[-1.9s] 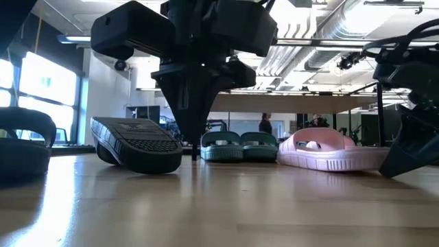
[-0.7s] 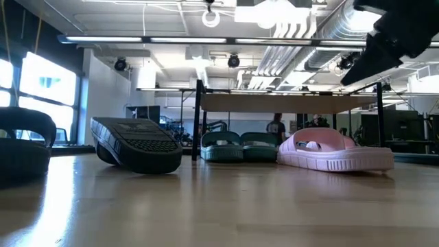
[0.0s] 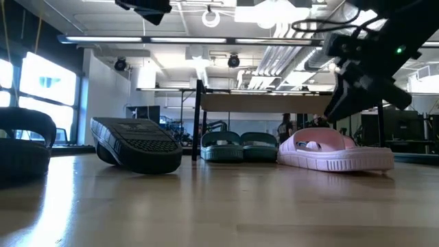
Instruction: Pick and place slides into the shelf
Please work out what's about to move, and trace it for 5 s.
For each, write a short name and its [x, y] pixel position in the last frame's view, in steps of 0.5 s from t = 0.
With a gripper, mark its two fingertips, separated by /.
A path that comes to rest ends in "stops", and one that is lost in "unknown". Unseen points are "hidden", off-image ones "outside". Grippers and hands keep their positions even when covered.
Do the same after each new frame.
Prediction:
pink slide: [335, 152] [335, 151] [333, 142] [333, 141] [318, 139] [321, 144] [327, 149] stops
robot's left gripper: [170, 9]/[170, 9] [172, 18]/[172, 18] [172, 19]/[172, 19] [170, 22]/[170, 22] [170, 22]/[170, 22] [169, 23]/[169, 23] [167, 25]/[167, 25] [165, 27]/[165, 27] [165, 28]/[165, 28] stops
robot's right gripper: [328, 121]/[325, 116] [318, 137]/[317, 130] [323, 134]/[323, 133] [328, 131]/[328, 131] [317, 130]/[317, 130] [316, 136]/[319, 132] [311, 134]/[315, 128] [358, 102]/[358, 102] [392, 132]/[392, 132] [374, 148]/[374, 148] [350, 154]/[350, 154]

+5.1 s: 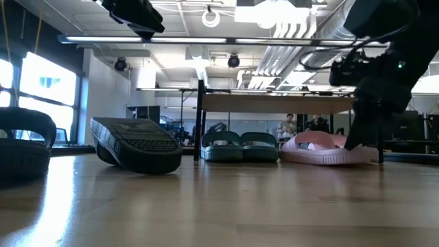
pink slide: [325, 150] [320, 149] [314, 149] [309, 148] [307, 148] stops
robot's right gripper: [346, 149]/[346, 149] [383, 149]/[383, 149] [354, 162]/[354, 162] [327, 157]/[327, 157] [321, 155]/[321, 155] [318, 155]/[318, 155] [266, 139]/[266, 139] [229, 149]/[229, 149] [219, 153]/[219, 153] [220, 154]/[220, 153] [231, 151]/[231, 151]

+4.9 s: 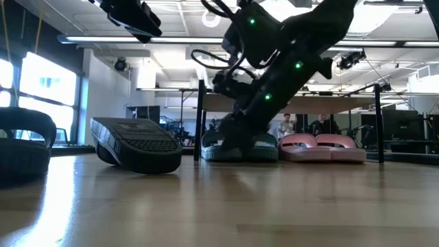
robot's left gripper: [160, 35]/[160, 35] [158, 37]/[158, 37] [158, 37]/[158, 37] [157, 38]/[157, 38] [147, 35]/[147, 35] [122, 79]/[122, 79] [122, 90]/[123, 88] [108, 119]/[119, 111] [114, 127]/[124, 115] [123, 119]/[130, 106] [116, 130]/[122, 121]
robot's right gripper: [222, 150]/[222, 150] [255, 156]/[255, 156] [263, 159]/[263, 159] [272, 159]/[272, 159] [274, 145]/[274, 145] [261, 111]/[261, 111] [264, 117]/[264, 117] [266, 117]/[266, 117] [268, 117]/[268, 117] [268, 117]/[268, 117] [245, 95]/[245, 95]

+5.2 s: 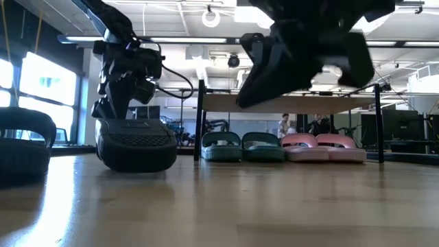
black slide: [135, 145] [135, 144] [134, 144] [134, 143] [133, 143] [128, 137] [126, 136] [127, 132] [129, 128] [137, 116] [167, 77]
robot's left gripper: [116, 131]/[121, 123] [116, 132]/[122, 123] [114, 141]/[120, 133] [116, 140]/[122, 131] [118, 140]/[124, 130] [120, 138]/[126, 129] [120, 138]/[127, 129] [121, 139]/[127, 129] [123, 139]/[129, 129] [137, 129]/[141, 121] [151, 63]/[151, 58]
robot's right gripper: [239, 106]/[238, 105] [210, 142]/[201, 123] [193, 136]/[186, 114] [185, 120]/[177, 95] [175, 145]/[165, 117] [150, 145]/[142, 116] [142, 140]/[136, 113] [146, 123]/[143, 98] [142, 118]/[140, 95] [149, 107]/[150, 101] [155, 57]/[157, 54]

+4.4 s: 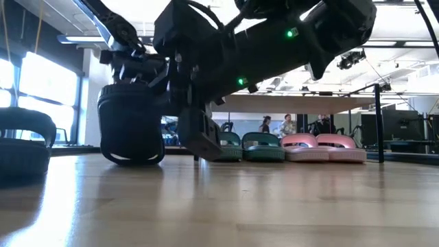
black slide: [131, 124] [161, 85] [191, 46] [219, 14] [243, 8] [266, 2] [249, 3] [231, 4] [220, 4] [218, 3] hidden
robot's left gripper: [132, 135]/[137, 126] [150, 77]/[151, 72] [147, 27]/[146, 23] [153, 13]/[153, 8] [185, 5]/outside [216, 20]/[212, 7] [230, 26]/[225, 7] [231, 23]/[226, 7] [230, 15]/[228, 11] [225, 16]/[224, 13] [205, 18]/[204, 14]
robot's right gripper: [144, 111]/[145, 104] [154, 71]/[156, 67] outside outside outside outside outside outside outside outside outside

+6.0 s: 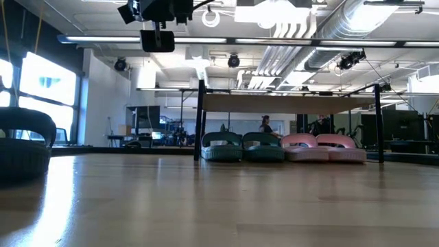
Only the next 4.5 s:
black slide: hidden hidden [240, 1] [240, 1] hidden hidden hidden [239, 3] [254, 16] [286, 51]
robot's left gripper: outside outside outside outside outside outside outside [187, 23]/outside [193, 22]/outside [194, 12]/outside
robot's right gripper: outside outside outside outside outside outside outside outside [302, 23]/[302, 19] [316, 45]/[317, 42]

